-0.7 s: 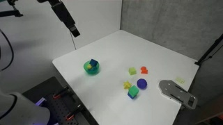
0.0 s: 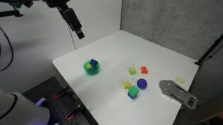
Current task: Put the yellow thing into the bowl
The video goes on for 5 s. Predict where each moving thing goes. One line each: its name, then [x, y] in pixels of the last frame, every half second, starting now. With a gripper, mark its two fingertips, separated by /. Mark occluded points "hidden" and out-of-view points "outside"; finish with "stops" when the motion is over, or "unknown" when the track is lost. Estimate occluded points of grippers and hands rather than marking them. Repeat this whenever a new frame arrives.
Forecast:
gripper: [82, 39]/[75, 32] [94, 44]/[87, 37] [108, 54]/[102, 45] [114, 62]/[108, 54] [115, 63]/[110, 55] [121, 70]/[116, 62] [126, 78]/[121, 71] [128, 85]/[123, 78] [128, 87]/[123, 80] [129, 87]/[125, 82] [129, 85]/[126, 82]

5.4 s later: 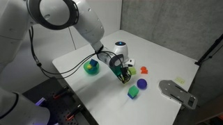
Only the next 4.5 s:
yellow spiky star toy: [124, 80] [113, 71] [100, 66] [90, 66] [86, 67] stops
gripper: [126, 80]/[124, 78] [118, 70]/[116, 68] [101, 65]/[99, 62] [90, 66]/[89, 63] [87, 67]/[85, 65] [88, 67]/[86, 65] [91, 66]/[86, 62] [99, 64]/[92, 58] [110, 60]/[102, 55] [114, 55]/[106, 50]

